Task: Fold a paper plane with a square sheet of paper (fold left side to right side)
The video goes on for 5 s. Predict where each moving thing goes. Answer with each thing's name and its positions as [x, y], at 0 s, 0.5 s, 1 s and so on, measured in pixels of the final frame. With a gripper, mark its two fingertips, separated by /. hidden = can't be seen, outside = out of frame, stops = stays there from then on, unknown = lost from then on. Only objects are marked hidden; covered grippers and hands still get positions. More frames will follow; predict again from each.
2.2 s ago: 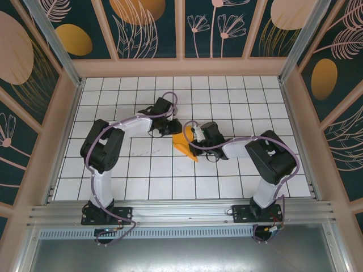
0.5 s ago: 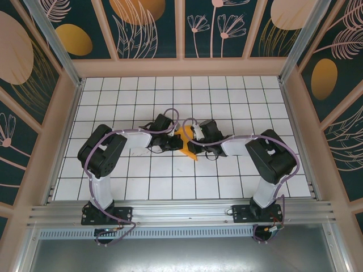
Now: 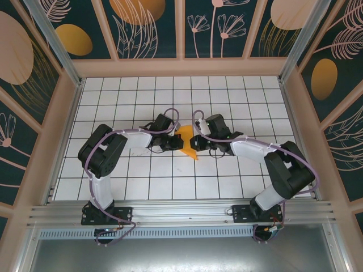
robot's left gripper: [182, 147]/[183, 147] [182, 147]/[183, 146] [182, 146]/[183, 146] [181, 144]/[183, 144] [189, 149]/[189, 149] [190, 151]/[190, 151] [189, 152]/[189, 152] [188, 151]/[188, 151] [173, 141]/[174, 141] [187, 146]/[188, 146] [187, 147]/[187, 147]
robot's right gripper: [190, 144]/[192, 143] [190, 155]/[190, 155] [192, 158]/[192, 158] stops

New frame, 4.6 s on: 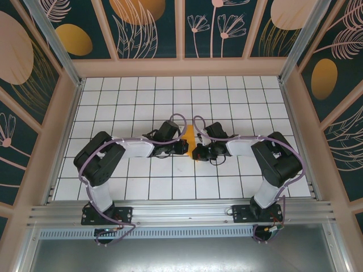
robot's left gripper: [187, 148]/[187, 148] [187, 147]/[188, 147] [187, 147]/[188, 147] [184, 135]/[188, 135] [167, 145]/[175, 142] [171, 146]/[180, 142] [179, 142]/[185, 139] [182, 140]/[185, 138] [182, 139]/[185, 138] [183, 138]/[186, 136] [181, 137]/[186, 134]
robot's right gripper: [193, 158]/[193, 158] [195, 158]/[195, 158] [200, 162]/[200, 162] [202, 150]/[207, 150] [191, 145]/[196, 144] [195, 140]/[195, 140] [196, 141]/[196, 141] [197, 132]/[204, 131] [188, 155]/[196, 152] [190, 154]/[197, 150] [191, 152]/[195, 150]

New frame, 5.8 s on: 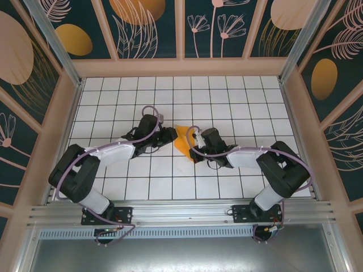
robot's left gripper: [172, 137]/[176, 134] [180, 143]/[186, 140] [181, 145]/[187, 142] [180, 144]/[187, 141] [180, 144]/[187, 141] [180, 144]/[187, 141] [180, 144]/[187, 141] [180, 144]/[187, 141] [180, 144]/[187, 141] [180, 138]/[187, 135] [184, 136]/[189, 134]
robot's right gripper: [190, 152]/[191, 152] [190, 153]/[190, 153] [190, 154]/[190, 154] [189, 152]/[192, 152] [191, 144]/[194, 145] [189, 144]/[192, 146] [191, 146]/[191, 146] stops

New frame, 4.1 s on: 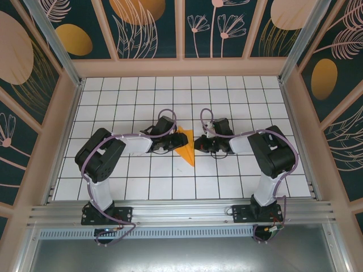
robot's left gripper: [179, 144]/[186, 142] [180, 137]/[187, 135] [185, 136]/[190, 134] [186, 140]/[192, 138] [183, 142]/[189, 140] stops
robot's right gripper: [193, 147]/[193, 147] [193, 147]/[193, 147] [193, 147]/[193, 147] [193, 147]/[193, 147] [193, 147]/[193, 147] [194, 144]/[197, 145] [188, 153]/[190, 154] [188, 158]/[189, 158] [189, 158]/[191, 159] [189, 160]/[191, 160] [191, 164]/[193, 164]

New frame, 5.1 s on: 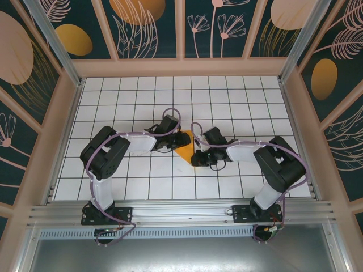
robot's left gripper: [183, 143]/[188, 141] [183, 143]/[188, 141] [183, 143]/[188, 141] [183, 143]/[189, 141] [188, 139]/[192, 138] [188, 146]/[192, 145] [186, 145]/[190, 144] [185, 137]/[189, 136] [184, 130]/[188, 129] [179, 122]/[183, 120] [162, 118]/[168, 116]
robot's right gripper: [192, 164]/[193, 164] [197, 167]/[197, 167] [191, 157]/[191, 157] [192, 159]/[192, 159] stops

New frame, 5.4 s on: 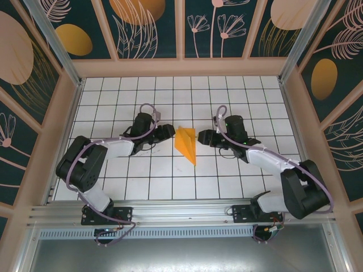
orange paper sheet: [186, 144] [186, 144] [186, 144] [187, 144] [188, 145] [189, 146] [189, 146] [190, 144] [193, 107] [196, 102] [198, 98]
robot's left gripper: [168, 133]/[174, 130] [179, 137]/[184, 135] [180, 137]/[185, 134] [177, 135]/[183, 132] [179, 136]/[186, 132] [182, 137]/[188, 133] [186, 135]/[190, 132] [189, 131]/[190, 131] [190, 94]/[190, 93] [193, 79]/[193, 79] [195, 84]/[195, 84]
robot's right gripper: [197, 136]/[204, 138] [205, 135]/[213, 137] [191, 141]/[197, 142] [189, 140]/[191, 140] [194, 141]/[194, 141] [195, 140]/[196, 140] [196, 140]/[198, 141] [203, 131]/[212, 132] [218, 120]/[224, 123] [205, 120]/[206, 118] [202, 110]/[202, 107]

